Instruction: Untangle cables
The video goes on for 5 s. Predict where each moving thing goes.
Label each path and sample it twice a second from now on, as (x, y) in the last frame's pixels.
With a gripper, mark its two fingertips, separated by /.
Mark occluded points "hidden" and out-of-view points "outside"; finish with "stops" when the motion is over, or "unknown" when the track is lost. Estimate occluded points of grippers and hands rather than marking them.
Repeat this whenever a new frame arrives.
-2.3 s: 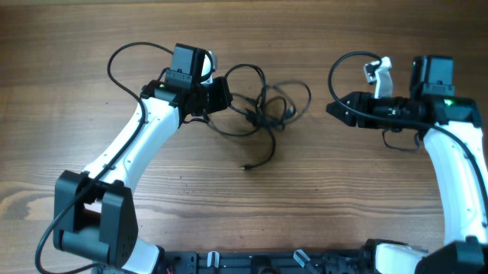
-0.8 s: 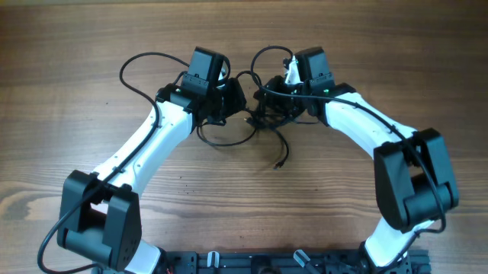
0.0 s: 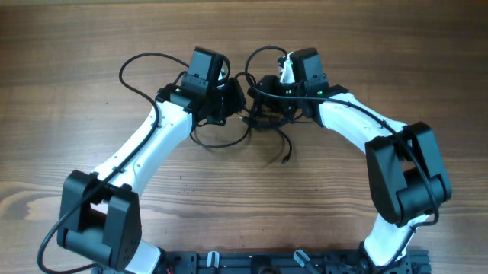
black cable with silver plug: (256, 114) (254, 114) (255, 109) (260, 102) (269, 100) (271, 104) (271, 113) (271, 120) (272, 119) (273, 102) (277, 98)
thin black cable: (270, 117) (268, 118) (270, 110) (280, 101) (294, 103) (297, 109) (293, 117) (290, 125) (289, 123) (287, 98) (311, 83)
black cable with dark plugs: (244, 128) (241, 129) (243, 127) (251, 125) (258, 130) (262, 134) (263, 138) (264, 142) (265, 140) (280, 118) (289, 115)
robot's left gripper: (243, 101)/(244, 101) (243, 101)/(244, 101) (243, 101)/(243, 101) (240, 101)/(240, 101) (244, 95)/(244, 95) (277, 77)/(277, 77) (270, 94)/(270, 94) (250, 108)/(250, 108) (245, 106)/(245, 106) (243, 107)/(243, 107) (238, 111)/(238, 111)
robot's right gripper: (249, 92)/(260, 98) (242, 101)/(251, 106) (246, 95)/(246, 95) (332, 23)/(332, 24) (374, 72)/(374, 73) (344, 90)/(356, 100) (304, 79)/(320, 79) (283, 103)/(294, 101) (265, 118)/(268, 118) (295, 59)/(295, 59) (422, 13)/(422, 13)

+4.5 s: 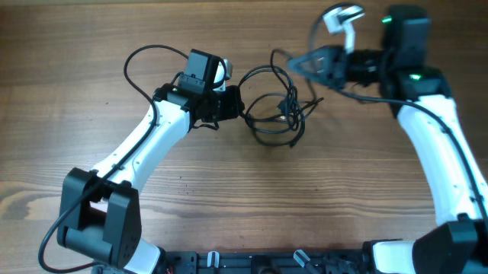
black cable with silver plug: (273, 102) (277, 98) (269, 91) (232, 74) (215, 68) (212, 84) (213, 111) (228, 132) (230, 131) (230, 132) (224, 87)
thin black cable: (285, 99) (310, 84) (318, 74) (279, 75) (265, 83) (265, 101) (264, 120) (265, 131) (259, 137) (259, 137) (255, 126)
black cable with dark plugs: (279, 119) (289, 115) (293, 109) (284, 98) (309, 101) (319, 109) (306, 113) (298, 119) (296, 122) (296, 122) (291, 113)
robot's left gripper: (243, 107)/(243, 107) (238, 110)/(239, 110) (228, 105)/(228, 105) (209, 87)/(209, 87) (146, 44)/(146, 44) (96, 49)/(96, 49) (166, 65)/(166, 65) (195, 82)/(211, 79) (189, 115)/(204, 110) (211, 120)/(230, 119) (209, 62)/(209, 62)
robot's right gripper: (289, 64)/(289, 64) (414, 14)/(414, 14) (373, 25)/(372, 25) (335, 78)/(335, 78) (394, 93)/(394, 94) (406, 110)/(406, 111) (337, 92)/(352, 98) (330, 78)/(358, 80) (336, 75)/(367, 82) (323, 78)/(354, 82) (311, 77)/(342, 77)

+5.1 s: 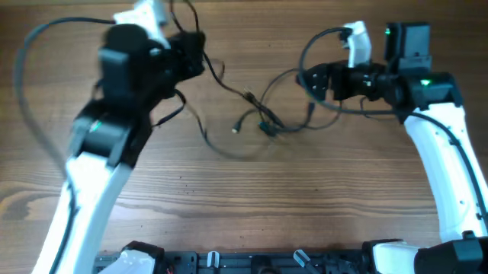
black cable with silver plug: (223, 78) (217, 76) (234, 75) (278, 72) (303, 73) (292, 46) (353, 43) (390, 59) (452, 65) (459, 87) (455, 95)
thin black cable: (255, 123) (237, 110) (240, 108) (252, 100) (279, 109) (294, 99) (314, 95) (324, 98) stops
black cable with dark plugs: (290, 111) (263, 113) (267, 115) (276, 110) (290, 118) (292, 115) (297, 116) stops
robot's left gripper: (202, 35)/(202, 35) (205, 31)/(205, 31) (207, 37)/(210, 33) (202, 84)/(225, 69) (248, 108)/(264, 108) (267, 133)/(277, 134) stops
robot's right gripper: (296, 78)/(323, 70) (233, 103)/(248, 71) (225, 81)/(225, 80) (304, 26)/(305, 26) (318, 28)/(318, 28) outside outside (404, 16)/(404, 16) outside (479, 51)/(482, 54) (430, 43)/(459, 69)

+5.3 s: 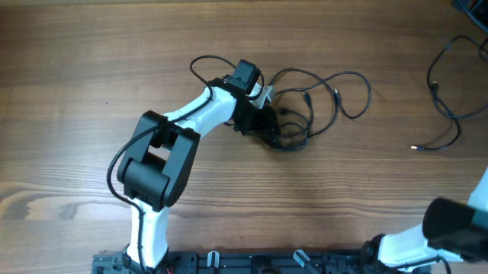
black cable with silver plug: (454, 97) (450, 100) (445, 102) stops
thin black cable: (324, 99) (322, 100) (320, 100) (320, 100) (320, 100) (326, 108) (264, 88) (253, 73) (271, 83) (288, 64) (311, 66)
black cable with dark plugs: (297, 116) (296, 116) (294, 116) (294, 116) (294, 116) (296, 122) (262, 108) (252, 105) (261, 115) (261, 100) (291, 97)
robot's left gripper: (267, 133)/(280, 133) (241, 92)/(257, 93) (247, 117)/(262, 114) (263, 146)/(271, 145) (266, 144)/(273, 142) (263, 146)/(263, 145) (232, 80)/(232, 80) (231, 61)/(231, 61) (255, 76)/(255, 76) (230, 87)/(265, 86) (238, 90)/(269, 94)
robot's right gripper: outside (376, 9)/(413, 19) (378, 21)/(413, 41) (378, 24)/(412, 44) (377, 25)/(412, 46) (376, 28)/(411, 48) (328, 30)/(364, 38) (289, 62)/(305, 32) (276, 39)/(281, 28) (330, 29)/(330, 29) (338, 46)/(338, 46)

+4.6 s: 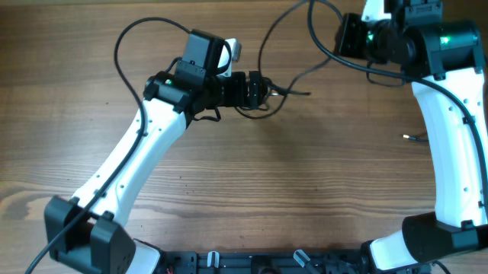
thin black cable: (291, 61) (316, 67) (316, 67) (320, 66) (323, 64) (377, 56) (412, 43) (414, 42) (424, 39) (432, 40) (435, 54)
black cable with dark plugs: (261, 97) (299, 97) (299, 97) (298, 98) (298, 99) (275, 96) (239, 82) (226, 77) (230, 79) (235, 87) (242, 114)
robot's left gripper: (231, 91)/(266, 90) (243, 94)/(273, 100) (279, 104)/(298, 113) (294, 106)/(306, 112) (294, 116)/(294, 116) (259, 119)/(260, 119) (215, 101)/(216, 101) (219, 85)/(219, 85) (223, 87)/(224, 87) (226, 88)/(227, 88) (228, 88)/(236, 89)
robot's right gripper: (338, 39)/(338, 39) (336, 47)/(336, 47) (335, 48)/(335, 48) (335, 48)/(335, 48) outside outside outside outside outside (432, 9)/(462, 32) outside

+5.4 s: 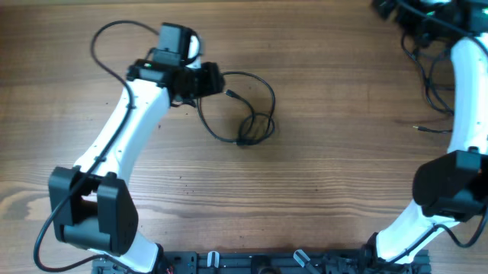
black cable with dark plugs: (242, 113) (242, 113) (241, 113) (238, 114) (236, 115) (235, 99) (249, 87) (251, 86) (256, 86) (253, 93) (248, 111)
robot's left gripper: (203, 87)/(223, 82) (165, 95)/(190, 80) (166, 96)/(190, 81) (164, 97)/(192, 81) (164, 98)/(192, 81) (168, 97)/(195, 82) (197, 86)/(221, 80) (228, 76)/(250, 76) (242, 71)/(254, 68) (254, 69)/(261, 66) (251, 75)/(257, 70)
robot's right gripper: (366, 8)/(394, 27) (290, 66)/(317, 68) (264, 104)/(274, 103) (254, 116)/(267, 109) (250, 121)/(257, 117) (250, 102)/(250, 102) (251, 71)/(251, 71) (248, 68)/(248, 68) (250, 60)/(250, 60) (264, 55)/(286, 58) (275, 60)/(306, 63)

